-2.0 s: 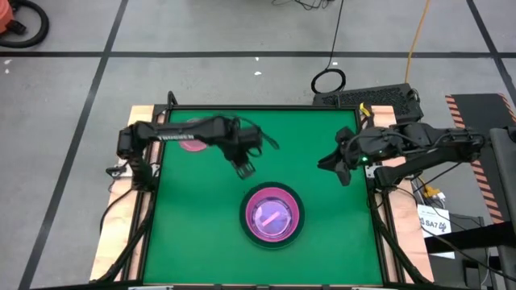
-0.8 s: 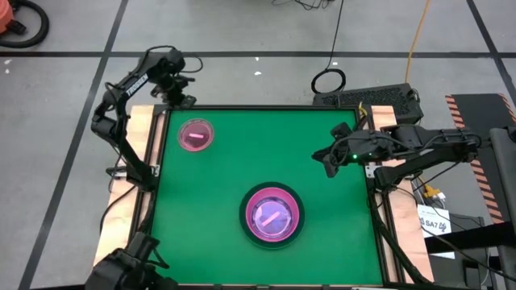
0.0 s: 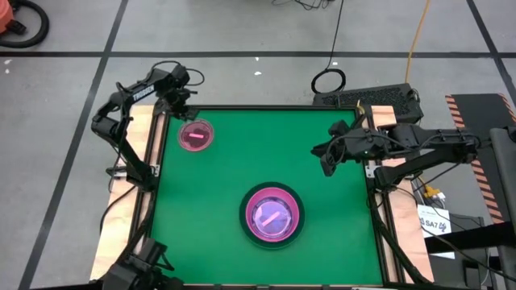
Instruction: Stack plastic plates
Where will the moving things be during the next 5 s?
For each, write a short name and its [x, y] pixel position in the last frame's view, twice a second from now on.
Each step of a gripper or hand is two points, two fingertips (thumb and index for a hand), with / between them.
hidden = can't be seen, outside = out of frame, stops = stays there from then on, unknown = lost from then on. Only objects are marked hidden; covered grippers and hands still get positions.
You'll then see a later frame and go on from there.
translucent pink plastic plate: [196, 135] [196, 135] [196, 135] [191, 138] [191, 143] [191, 142] [191, 142] [191, 142] [191, 142] [200, 141] [216, 139]
human hand: outside outside outside outside outside outside [159, 271]/[151, 265] [169, 264]/[158, 258] [175, 262]/[163, 256] outside outside
robot's left gripper: [180, 119]/[186, 121] [181, 120]/[187, 122] [184, 121]/[190, 122] [191, 126]/[194, 127] [204, 135]/[207, 136] [193, 110]/[196, 113] [197, 112]/[199, 121] [211, 124]/[207, 131] [210, 127]/[204, 133] [206, 133]/[200, 138] [210, 137]/[210, 137]

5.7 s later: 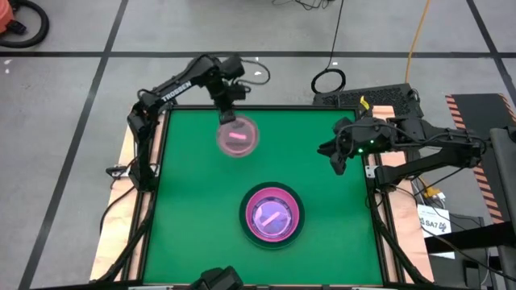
translucent pink plastic plate: [238, 136] [255, 142] [267, 148] [271, 157] [276, 166] [275, 181] [274, 197] [272, 213] stops
robot's left gripper: [231, 118]/[231, 118] [245, 113]/[245, 113] [253, 135]/[253, 136] [260, 141]/[260, 142] [257, 148]/[257, 148] [262, 180]/[262, 180] [265, 190]/[266, 190] [265, 190]/[267, 195] [268, 182]/[270, 188] [268, 184]/[268, 187] [270, 192]/[271, 195]
robot's right gripper: [317, 151]/[319, 148] [324, 151]/[325, 147] [329, 149]/[330, 146] stops

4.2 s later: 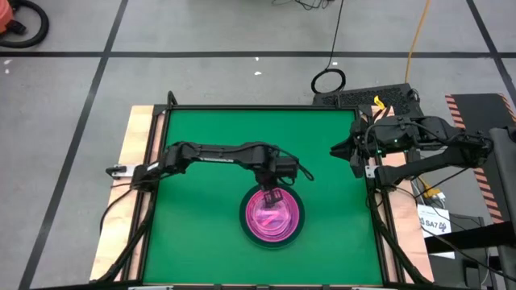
robot's left gripper: [268, 181]/[270, 185] [269, 189]/[269, 192] [269, 190]/[270, 192] [276, 166]/[276, 167] [259, 150]/[259, 150] [244, 136]/[244, 137] [242, 160]/[242, 160] [224, 164]/[224, 164] [213, 164]/[213, 164] [210, 165]/[210, 165] [205, 166]/[205, 167]
robot's right gripper: [330, 153]/[331, 149] [330, 153]/[331, 149] [330, 153]/[331, 150] [328, 151]/[329, 149] [324, 143]/[324, 143] [328, 149]/[328, 149] [326, 155]/[326, 155] [327, 163]/[327, 163] [328, 167]/[328, 167] [324, 173]/[324, 173] [323, 176]/[323, 176]

